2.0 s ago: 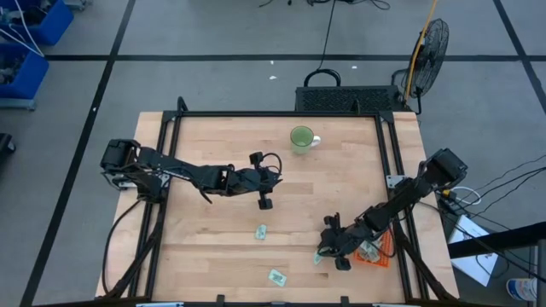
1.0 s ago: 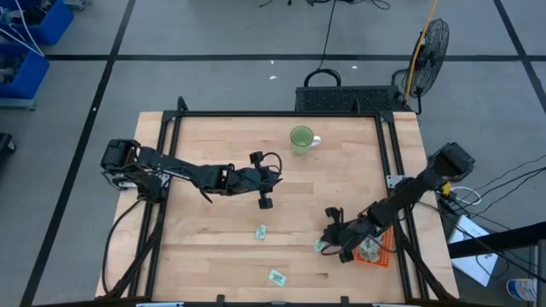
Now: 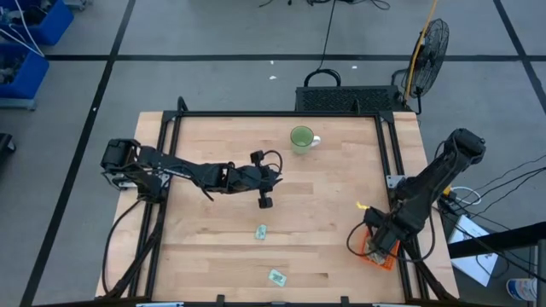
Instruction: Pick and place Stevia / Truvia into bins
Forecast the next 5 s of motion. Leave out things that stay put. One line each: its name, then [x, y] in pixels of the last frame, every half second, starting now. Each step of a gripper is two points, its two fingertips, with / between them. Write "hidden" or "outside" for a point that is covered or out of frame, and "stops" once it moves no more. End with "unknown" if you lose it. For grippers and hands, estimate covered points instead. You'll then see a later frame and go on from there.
green sweetener packet: [261, 232] [261, 232] [261, 232] [261, 232] [261, 232] [261, 230] [267, 218] [267, 217] [268, 217] [271, 215] hidden
orange plastic basket: [381, 246] [376, 243] [365, 240] [354, 236] [348, 235] stops
robot's left gripper: [281, 174]/[282, 179] [281, 175]/[281, 180] [270, 180]/[270, 184] [257, 215]/[256, 219] [264, 221]/[261, 230] [265, 223]/[264, 227] [280, 209]/[280, 209] [267, 207]/[266, 211] [271, 207]/[270, 216] [271, 212]/[271, 213] [288, 205]/[288, 206]
robot's right gripper: [386, 234]/[386, 233] [363, 238]/[365, 232] [356, 237]/[358, 232] [341, 236]/[342, 230] [324, 226]/[325, 220] [310, 213]/[311, 206] [304, 202]/[305, 195] [292, 201]/[294, 193] stops

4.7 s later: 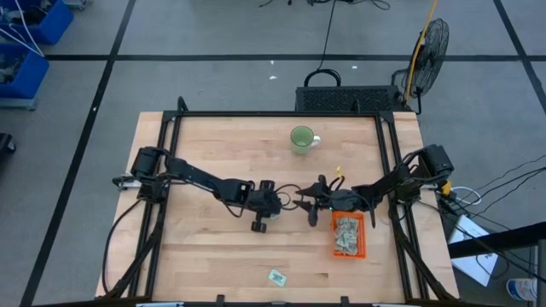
green sweetener packet: [273, 213] hidden hidden hidden hidden hidden hidden hidden [323, 206] hidden hidden
robot's left gripper: [276, 210]/[275, 211] [291, 204]/[291, 205] [290, 202]/[290, 202] [295, 201]/[295, 201] [295, 201]/[295, 201] [295, 201]/[295, 201] [296, 199]/[295, 202] [296, 196]/[295, 204] [293, 189]/[291, 197] [293, 178]/[293, 186] [295, 193]/[293, 200]
robot's right gripper: [292, 200]/[295, 192] [292, 201]/[294, 194] [292, 204]/[294, 197] [291, 204]/[293, 197] [289, 206]/[290, 201] [290, 204]/[290, 203] [291, 204]/[291, 204] [294, 202]/[294, 202] [324, 213]/[324, 213] [350, 232]/[351, 232] [343, 237]/[344, 235]

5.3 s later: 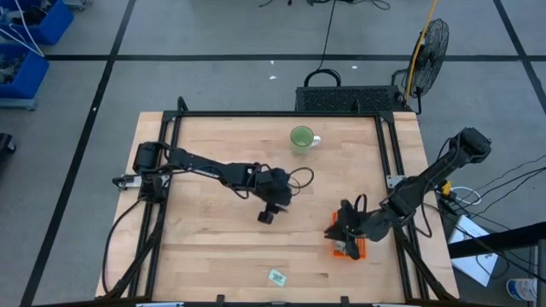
green sweetener packet: [277, 277] [277, 277] [277, 277] [277, 277] [277, 277] [277, 278] [277, 264] [277, 250] [281, 236] [287, 222] [292, 211]
robot's left gripper: [290, 204]/[287, 211] [275, 247]/[270, 254] [279, 262]/[274, 270] [279, 264]/[277, 273] [275, 265]/[274, 273] [269, 267]/[268, 275] [269, 268]/[269, 268] [273, 246]/[273, 246] [279, 222]/[279, 223] [283, 207]/[283, 207] [290, 205]/[290, 205]
robot's right gripper: [326, 237]/[326, 234] [315, 201]/[316, 197] [313, 193]/[314, 190] [311, 191]/[312, 188] [309, 188]/[310, 184] [309, 186]/[311, 183] [309, 188]/[310, 185] [306, 214]/[306, 209] [292, 210]/[294, 202] [292, 212]/[295, 206] [294, 211]/[296, 207]

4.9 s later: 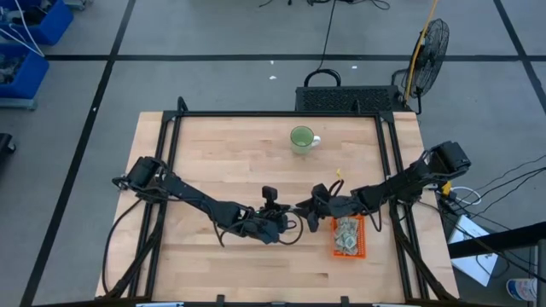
green sweetener packet: [292, 211] [292, 211] [293, 211] [301, 211] [322, 226] [335, 235] [340, 239] stops
robot's left gripper: [290, 206]/[290, 206] [290, 204]/[290, 204] [291, 203]/[292, 208] [291, 201]/[292, 209] [290, 202]/[291, 210] [290, 203]/[291, 211] [290, 204]/[291, 213] [290, 204]/[291, 212] [294, 198]/[294, 206] [280, 179]/[283, 188] [246, 145]/[251, 155]
robot's right gripper: [293, 210]/[296, 206] [294, 210]/[294, 210] [294, 210]/[295, 210] [297, 210]/[297, 210] [322, 227]/[322, 227] [340, 241]/[340, 241] [344, 236]/[344, 235] [344, 237]/[344, 235] [347, 239]/[346, 237] [344, 237]/[342, 234] [335, 214]/[333, 211]

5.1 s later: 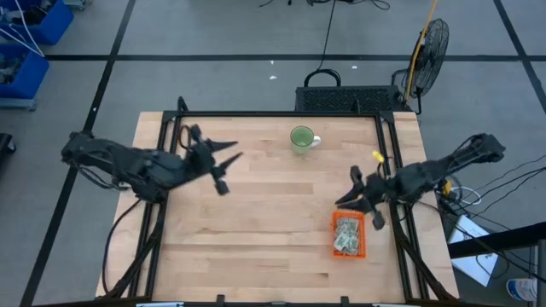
robot's left gripper: [240, 142]/[244, 151] [225, 145]/[230, 152] [196, 132]/[201, 139] [205, 144]/[210, 150] [219, 158]/[222, 163] [221, 166]/[223, 171] [220, 167]/[223, 173] [219, 167]/[222, 173] [213, 166]/[216, 172] [210, 164]/[212, 171] [216, 179]/[215, 188]
robot's right gripper: [338, 208]/[337, 205] [343, 190]/[343, 187] [361, 189]/[360, 186] [354, 193]/[353, 191] [346, 180]/[346, 178] [343, 189]/[343, 187] stops

